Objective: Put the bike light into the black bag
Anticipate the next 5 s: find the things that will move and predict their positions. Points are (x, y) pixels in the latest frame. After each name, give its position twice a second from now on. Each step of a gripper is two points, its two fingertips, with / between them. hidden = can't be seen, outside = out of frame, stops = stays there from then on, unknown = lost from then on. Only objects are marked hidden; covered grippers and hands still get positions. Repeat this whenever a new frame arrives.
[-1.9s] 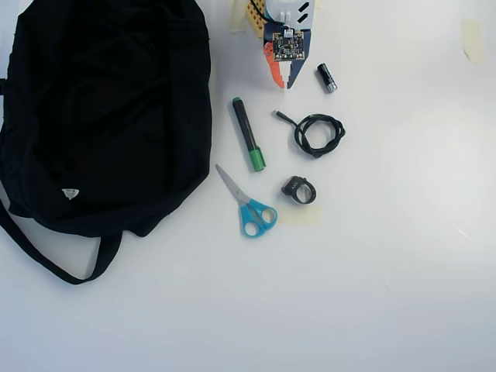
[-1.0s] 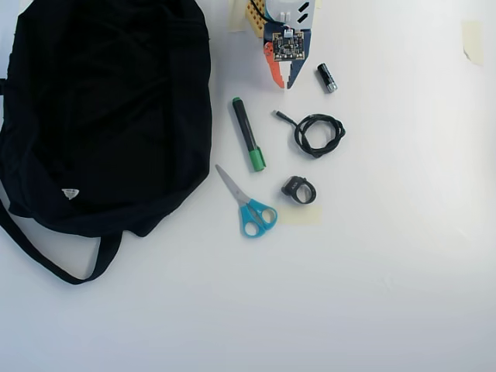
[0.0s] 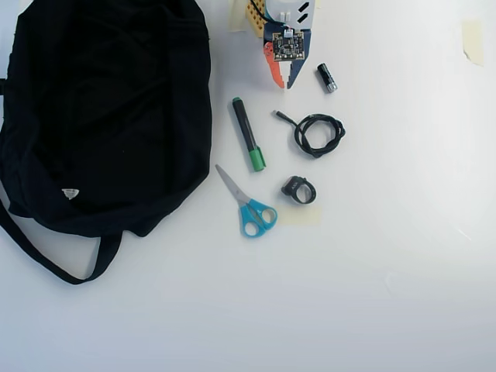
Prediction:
gripper: (288, 85)/(288, 85) (293, 108)/(293, 108) (306, 141)/(306, 141) (303, 201)/(303, 201) (300, 213)/(300, 213) (296, 212)/(296, 212) (291, 191)/(291, 191) (291, 163)/(291, 163) (318, 170)/(318, 170) (318, 183)/(318, 183) (312, 195)/(312, 195)

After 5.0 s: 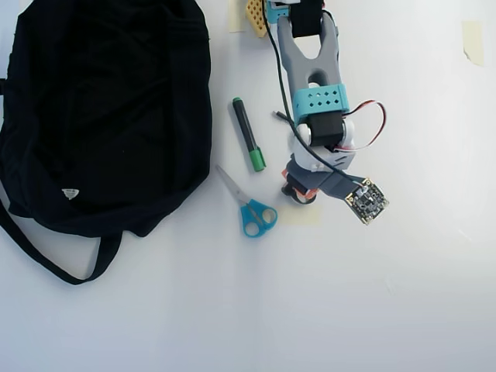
black bike light with ring strap: (299, 190) (299, 190) (299, 190) hidden hidden hidden hidden (324, 181) (315, 144) (307, 86) (304, 66)
gripper: (312, 195)/(312, 195) (309, 198)/(306, 207) (308, 197)/(304, 206) (304, 195)/(301, 204) (302, 197)/(299, 205) (301, 198)/(300, 200) (305, 193)/(305, 195) (313, 197)/(313, 198) (303, 155)/(303, 155) (296, 102)/(296, 102) (293, 70)/(293, 70)

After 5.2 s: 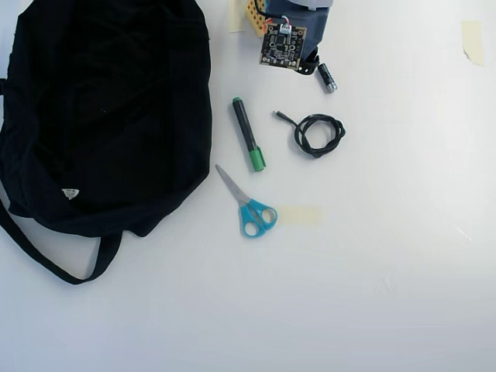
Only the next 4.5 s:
black bike light with ring strap: (303, 61) (288, 75) (223, 74) (150, 74) (107, 89) stops
gripper: (294, 75)/(294, 75) (277, 86)/(277, 86) (208, 85)/(208, 85) (110, 37)/(110, 37) (88, 45)/(63, 28) (251, 93)/(250, 93) (282, 69)/(282, 69) (282, 86)/(282, 86) stops

